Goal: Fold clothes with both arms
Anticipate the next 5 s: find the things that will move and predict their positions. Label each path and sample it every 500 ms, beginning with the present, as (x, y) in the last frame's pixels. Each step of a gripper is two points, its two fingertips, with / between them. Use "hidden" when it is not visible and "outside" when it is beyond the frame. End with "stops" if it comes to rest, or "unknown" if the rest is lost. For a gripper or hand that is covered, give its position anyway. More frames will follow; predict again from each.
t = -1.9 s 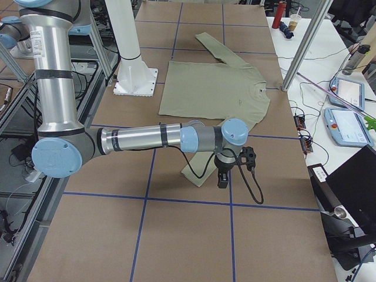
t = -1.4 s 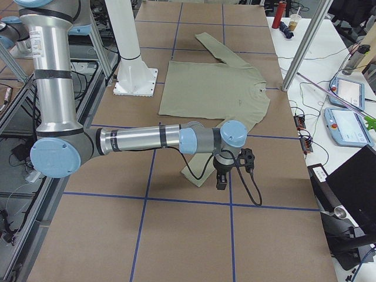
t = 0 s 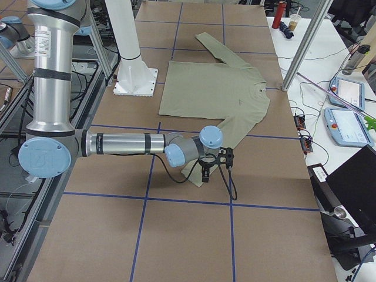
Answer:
olive green long-sleeved shirt: (217, 98) (217, 98) (217, 98) (217, 98) (217, 98) (217, 98) (217, 97) (217, 96) (217, 94) (217, 92) (216, 90)
robot's right gripper: (206, 162)/(205, 179) (201, 169)/(199, 184) (200, 174)/(198, 188) (201, 175)/(199, 189) (200, 177)/(198, 189) (202, 178)/(200, 185) (204, 175)/(204, 176) (207, 156)/(207, 156) (216, 117)/(216, 117) (224, 77)/(224, 77) (220, 58)/(220, 58)

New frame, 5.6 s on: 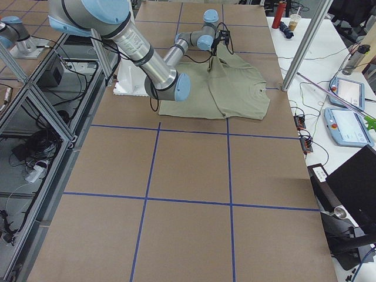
robot's left gripper: outside outside outside/(217, 1) (215, 14)/(213, 16) (209, 25)/(207, 27) (207, 28)/(205, 31) (206, 30)/(203, 33) (204, 33)/(202, 35) (204, 34)/(203, 35) (204, 33)/(204, 33) (208, 29)/(208, 29)
robot's right gripper: (215, 55)/(215, 56) (222, 55)/(221, 59) (228, 54)/(225, 64) (237, 74)/(233, 87) (241, 93)/(237, 107) (240, 96)/(236, 110) (239, 97)/(235, 111) (238, 97)/(235, 112) (238, 97)/(234, 112) (237, 100)/(233, 115) (234, 112)/(230, 128)

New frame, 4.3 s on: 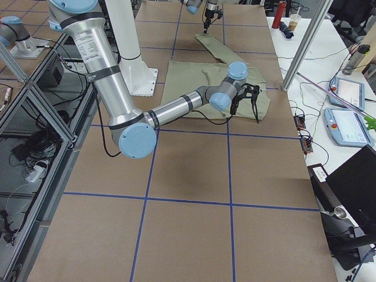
robot's left gripper: (204, 34)/(204, 34) (205, 30)/(205, 30) (213, 37)/(213, 37) (224, 65)/(224, 65) (221, 88)/(222, 89) (219, 95)/(219, 95) (217, 87)/(219, 88) (219, 65)/(219, 66) (220, 50)/(220, 51) (219, 47)/(218, 49) (218, 47)/(217, 49)
robot's right gripper: (238, 99)/(234, 113) (235, 107)/(231, 122) (232, 122)/(228, 138) (230, 128)/(227, 145) (230, 129)/(226, 146) (230, 130)/(227, 147) (228, 125)/(224, 142) (214, 108)/(208, 122) (193, 96)/(186, 109) (177, 91)/(170, 102) (168, 94)/(160, 103)

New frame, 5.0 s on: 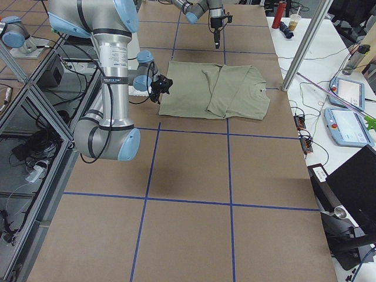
robot's left gripper: (218, 47)/(217, 49) (218, 47)/(217, 49) (217, 47)/(217, 49) (217, 47)/(217, 49) (215, 47)/(215, 48) (195, 51)/(196, 53) (178, 54)/(179, 58) (171, 58)/(172, 62) (170, 60)/(170, 63) stops
robot's right gripper: (168, 94)/(160, 104) (167, 105)/(159, 113) (166, 108)/(159, 115) (165, 110)/(161, 115) (163, 111)/(163, 111) (164, 109)/(163, 109) stops

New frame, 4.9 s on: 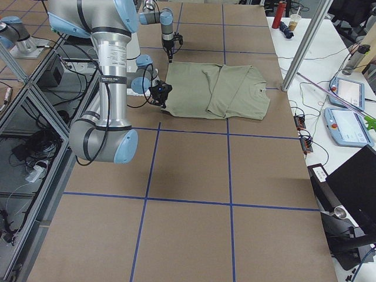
olive green long-sleeved shirt: (214, 91) (213, 89) (212, 87) (212, 87) (215, 88) (218, 89) (223, 90) (227, 90) stops
robot's left gripper: (170, 62)/(170, 63) (170, 61)/(170, 61) (168, 50)/(168, 50) (166, 45)/(166, 45) (168, 40)/(168, 40) (197, 45)/(197, 45) (220, 49)/(220, 49) (233, 57)/(233, 57) (238, 59)/(238, 59) (240, 60)/(240, 60) (241, 61)/(241, 61)
robot's right gripper: (165, 108)/(165, 108) (165, 107)/(165, 107) (163, 101)/(163, 101) (156, 93)/(156, 93) (161, 90)/(161, 90) (190, 88)/(190, 88) (219, 96)/(219, 96) (238, 109)/(238, 109) (247, 113)/(247, 113) (250, 115)/(250, 115) (251, 114)/(250, 117)

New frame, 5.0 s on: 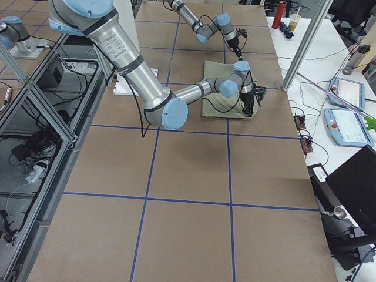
olive green long-sleeved shirt: (230, 90) (230, 90) (230, 90) (230, 90) (230, 90) (221, 94) (209, 98) (198, 102) (190, 104) (181, 105) (179, 106)
robot's left gripper: (241, 61)/(241, 61) (240, 57)/(241, 58) (235, 54)/(236, 55) (237, 52)/(238, 52) (238, 48)/(239, 49) (238, 47)/(239, 48) (237, 48)/(238, 49) (228, 49)/(229, 49) (223, 49)/(224, 49) (210, 55)/(211, 56) (196, 67)/(198, 68)
robot's right gripper: (251, 114)/(250, 117) (249, 106)/(246, 112) (223, 108)/(219, 115) (210, 110)/(204, 117) (207, 114)/(203, 118) (202, 115)/(202, 115) (179, 112)/(179, 112) (146, 108)/(146, 108) (133, 104)/(132, 105) (164, 96)/(155, 104) (198, 98)/(189, 109)

